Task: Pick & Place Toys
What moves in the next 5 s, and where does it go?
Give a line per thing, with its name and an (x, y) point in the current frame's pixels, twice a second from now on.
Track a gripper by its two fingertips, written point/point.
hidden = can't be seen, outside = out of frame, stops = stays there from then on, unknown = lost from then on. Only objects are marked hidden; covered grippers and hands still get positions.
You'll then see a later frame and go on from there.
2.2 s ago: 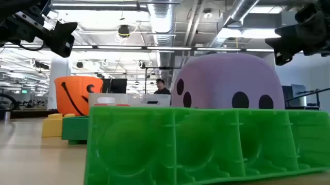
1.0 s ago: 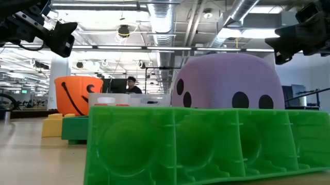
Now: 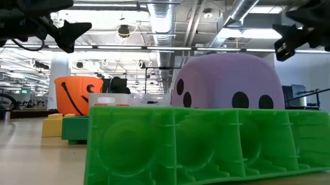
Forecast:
robot's left gripper: (91, 24)/(74, 3) (91, 26)/(74, 2) (92, 28)/(77, 4) (95, 33)/(84, 11) stops
robot's right gripper: (288, 15)/(275, 27) (290, 26)/(278, 38) (291, 23)/(278, 36) (256, 64)/(246, 74) (288, 77)/(242, 91) (295, 51)/(234, 80) (275, 50)/(225, 83) (266, 42)/(216, 73) (257, 59)/(209, 84) (256, 57)/(208, 82) (251, 50)/(205, 77)

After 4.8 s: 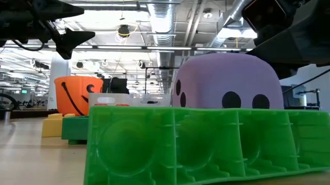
purple plush die: (227, 103) (226, 103) (226, 103) (226, 103) (211, 75) (195, 47) (181, 29) (179, 43) (176, 44) (176, 47) (184, 56)
dark green toy block: (85, 129) (85, 129) (85, 129) (85, 129) (80, 129) (76, 129) (72, 129) stops
robot's right gripper: (253, 56)/(206, 81) (253, 49)/(205, 76) (266, 50)/(210, 76) (267, 70)/(213, 90) (230, 65)/(202, 85) (192, 27)/(184, 48) (188, 25)/(199, 30) (183, 34)/(189, 40) (184, 33)/(185, 41) (184, 37)/(186, 44) (187, 47)/(194, 52)

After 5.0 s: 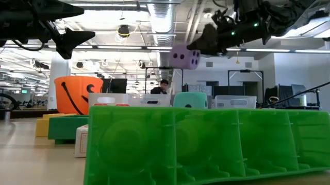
purple plush die: (185, 57) (193, 65) (195, 103) stops
robot's left gripper: (95, 33)/(84, 11) (95, 33)/(84, 11) (95, 33)/(84, 11) (95, 33)/(84, 11) (95, 33)/(84, 11) (95, 33)/(84, 11) (95, 31)/(84, 9) (95, 26)/(84, 4) (95, 23)/outside (94, 18)/outside (94, 19)/outside
robot's right gripper: (188, 49)/(196, 53) (194, 57)/(202, 62) (192, 56)/(201, 62) (185, 44)/(190, 61) (188, 23)/(187, 49) (188, 21)/(189, 43) (187, 20)/(188, 40) (197, 59)/(205, 65) (222, 71)/(225, 74) (220, 87)/(224, 93) (200, 84)/(204, 92)

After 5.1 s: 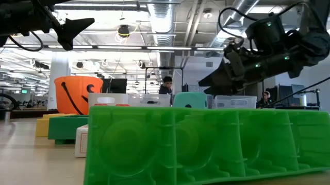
teal plush die: (190, 108) (190, 108) (188, 108) (185, 106) (184, 101) (184, 104) (188, 108) stops
robot's left gripper: (94, 19)/outside (94, 19)/outside (94, 19)/outside (94, 19)/outside (94, 19)/outside (94, 19)/outside (94, 19)/outside (94, 19)/outside (94, 19)/outside (96, 26)/(85, 3) (95, 23)/outside
robot's right gripper: (198, 85)/(203, 93) (194, 93)/(201, 99) (191, 98)/(199, 103) (189, 99)/(197, 103) (188, 63)/(194, 69) (192, 67)/(195, 73) (190, 62)/(193, 68) (192, 67)/(195, 73) (193, 75)/(200, 77) (197, 83)/(200, 84) (205, 89)/(205, 95)

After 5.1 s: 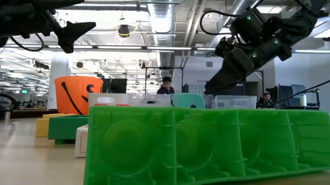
teal plush die: (188, 108) (188, 108) (188, 108) (187, 108) (175, 109) (167, 109) stops
robot's right gripper: (204, 87)/(204, 94) (203, 88)/(207, 97) (201, 85)/(208, 99) (196, 85)/(205, 99) (171, 91)/(173, 106) (170, 75)/(182, 80) (172, 86)/(186, 90) (171, 85)/(185, 92) (171, 85)/(185, 91) (166, 76)/(181, 85) (167, 78)/(182, 86)

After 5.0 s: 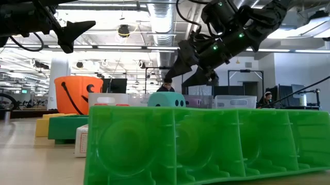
teal plush die: (167, 109) (167, 109) (167, 109) (166, 108) (166, 101) (165, 95) (180, 67) (182, 84) (185, 100) (190, 84) (196, 71)
robot's right gripper: (167, 78)/(182, 86) (168, 80)/(182, 87) (169, 80)/(185, 87) (164, 95)/(179, 96) (153, 104)/(169, 102) (160, 97)/(172, 95) (180, 51)/(193, 50) (182, 85)/(194, 80) (180, 92)/(192, 87) (188, 76)/(197, 74) (191, 60)/(201, 62)

